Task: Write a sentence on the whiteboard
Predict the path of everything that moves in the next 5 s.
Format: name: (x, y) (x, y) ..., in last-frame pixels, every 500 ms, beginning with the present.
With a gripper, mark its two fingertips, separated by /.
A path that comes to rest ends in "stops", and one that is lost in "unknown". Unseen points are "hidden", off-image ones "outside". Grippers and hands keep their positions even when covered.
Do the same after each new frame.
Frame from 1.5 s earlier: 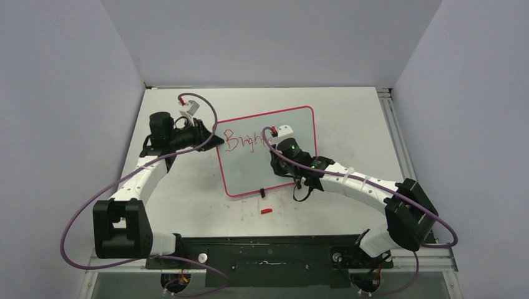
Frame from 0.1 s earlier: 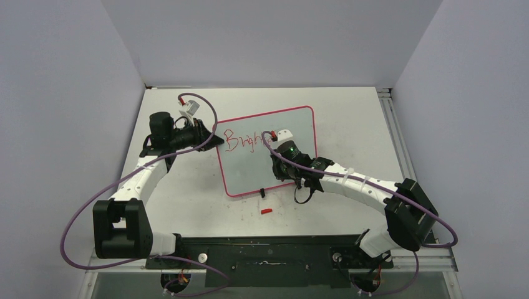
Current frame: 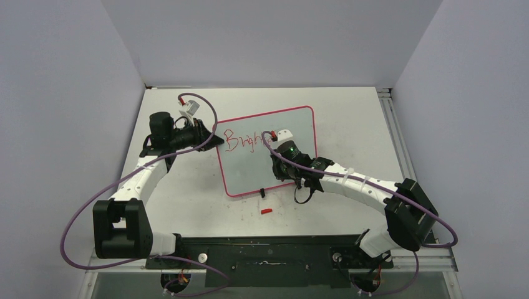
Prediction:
white marker with red tip: (277, 163) (277, 161) (277, 159) (278, 157) (278, 156) (279, 157) (279, 163) (279, 161) (280, 157) (282, 155) (284, 154)
robot's right gripper: (275, 169)/(279, 168) (276, 169)/(280, 168) (278, 165)/(282, 163) (278, 161)/(281, 160) (279, 160)/(282, 159) (280, 162)/(283, 161) (282, 171)/(286, 170) (281, 169)/(284, 167) (281, 167)/(284, 166) (281, 167)/(284, 166) (282, 157)/(285, 156)

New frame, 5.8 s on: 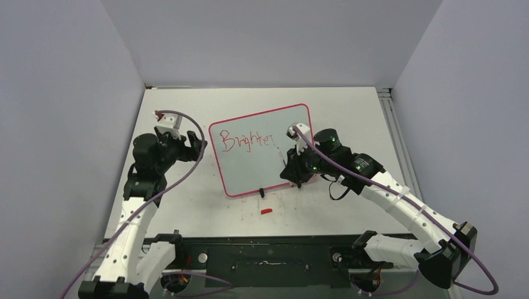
white marker with red tip: (284, 167) (284, 191) (277, 219) (273, 227) (274, 225) (273, 216) (265, 192) (265, 191) (269, 201) stops
robot's left gripper: (187, 137)/(206, 141) (234, 162)/(246, 183) (265, 199)/(265, 220) (271, 212)/(269, 225) (270, 221)/(269, 224) (269, 214)/(269, 217) (261, 191)/(262, 193) (264, 197)/(265, 200) (267, 205)/(267, 208) stops
robot's right gripper: (281, 175)/(284, 173) (282, 204)/(283, 202) (275, 229)/(276, 228) (273, 235)/(274, 235) (274, 236)/(275, 236) (279, 207)/(288, 203) (297, 164)/(313, 154) (304, 177)/(321, 167) (295, 193)/(303, 186) (272, 208)/(277, 202) (266, 207)/(269, 205)

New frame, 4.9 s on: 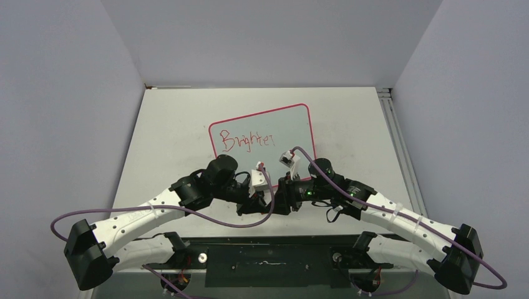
white marker with red tip: (271, 203) (278, 198) (289, 186) (305, 169) (309, 161) (308, 155) (306, 154) (301, 156) (296, 155) (293, 150) (292, 147)
robot's left gripper: (267, 207)/(268, 210) (268, 207)/(268, 209) (249, 172)/(258, 192) (201, 138)/(219, 146) (193, 131)/(208, 132) (194, 129)/(209, 130) (203, 140)/(216, 140) (206, 146)/(218, 145) (213, 149)/(224, 149) (217, 153)/(225, 152) (220, 152)/(227, 152)
robot's right gripper: (265, 210)/(270, 205) (267, 205)/(269, 203) (280, 190)/(283, 188) (297, 168)/(300, 166) (302, 160)/(305, 159) (303, 151)/(306, 149) (299, 154)/(302, 152) (295, 157)/(297, 155) (291, 154)/(294, 153) (286, 151)/(289, 149) (283, 146)/(286, 144)

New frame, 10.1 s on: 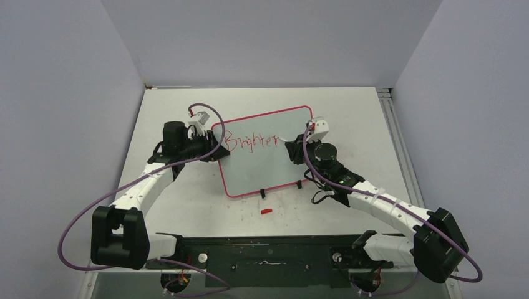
white marker with red tip: (294, 145) (300, 145) (307, 142) (306, 142) (304, 143) (306, 143) (307, 142) (306, 141) (307, 148) stops
robot's right gripper: (288, 142)/(291, 142) (290, 143)/(294, 142) (297, 141)/(300, 140) (301, 139)/(304, 138) (298, 141)/(301, 140) (302, 140)/(306, 139) (302, 137)/(305, 137) (301, 137)/(304, 136) (299, 145)/(303, 144) (301, 148)/(304, 148) (303, 143)/(306, 143)

